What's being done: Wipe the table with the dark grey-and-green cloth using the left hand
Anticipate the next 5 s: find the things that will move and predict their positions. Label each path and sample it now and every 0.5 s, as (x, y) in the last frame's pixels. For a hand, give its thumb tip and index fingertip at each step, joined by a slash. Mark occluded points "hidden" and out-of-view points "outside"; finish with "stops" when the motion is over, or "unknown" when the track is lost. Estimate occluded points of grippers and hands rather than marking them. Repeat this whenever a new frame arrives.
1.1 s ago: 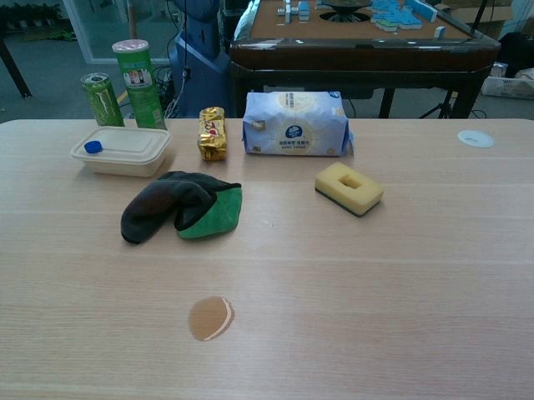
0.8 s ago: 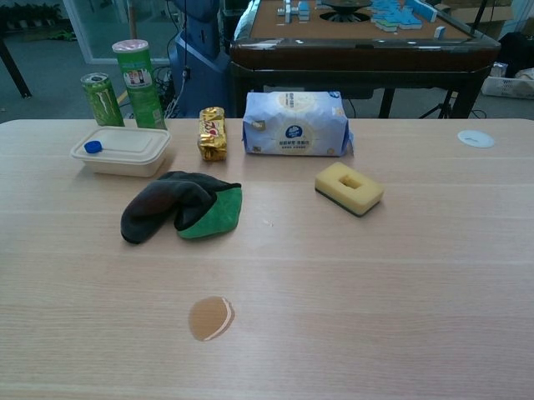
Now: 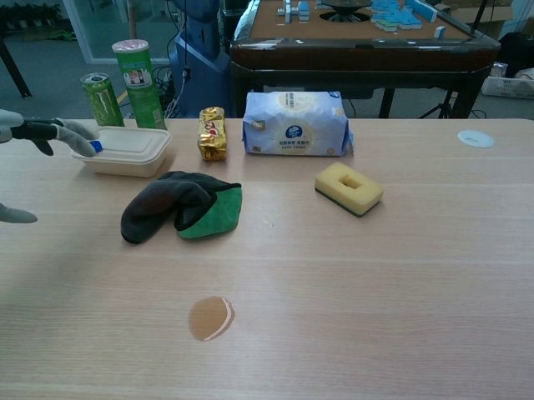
dark grey-and-green cloth: (182, 206) (182, 206) (182, 206) (167, 204) (137, 219) (125, 226) (118, 229) (97, 240) (81, 242) (94, 247) (137, 293)
left robot hand: (37, 219)/(95, 155) (100, 224)/(155, 172) (135, 226)/(191, 173) (118, 233)/(163, 200) (100, 230)/(140, 200) (112, 232)/(153, 195) (122, 243)/(155, 209) (114, 246)/(122, 225) (101, 230)/(96, 214) (105, 231)/(104, 212) (148, 285)/(147, 262)

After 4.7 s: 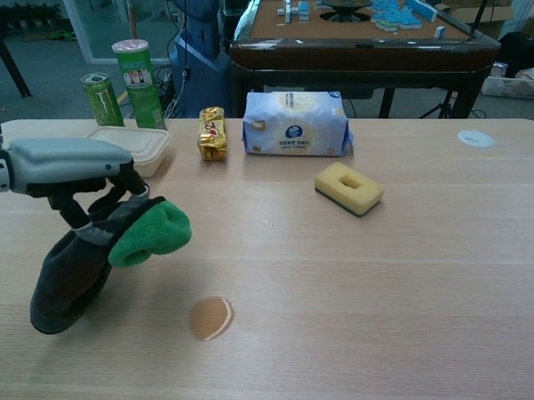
dark grey-and-green cloth: (103, 254) (159, 318) (152, 317) (167, 337) (157, 316) (145, 307) (150, 322) (135, 302) (127, 239) (133, 196) (136, 203)
left robot hand: (112, 238)/(113, 217) (173, 316)/(169, 292) (166, 312)/(167, 291) (191, 342)/(190, 319) (173, 314)/(177, 292) (158, 304)/(164, 284) (167, 324)/(172, 303) (149, 297)/(154, 277) (132, 230)/(136, 211) (136, 188)/(136, 170) (137, 185)/(150, 148)

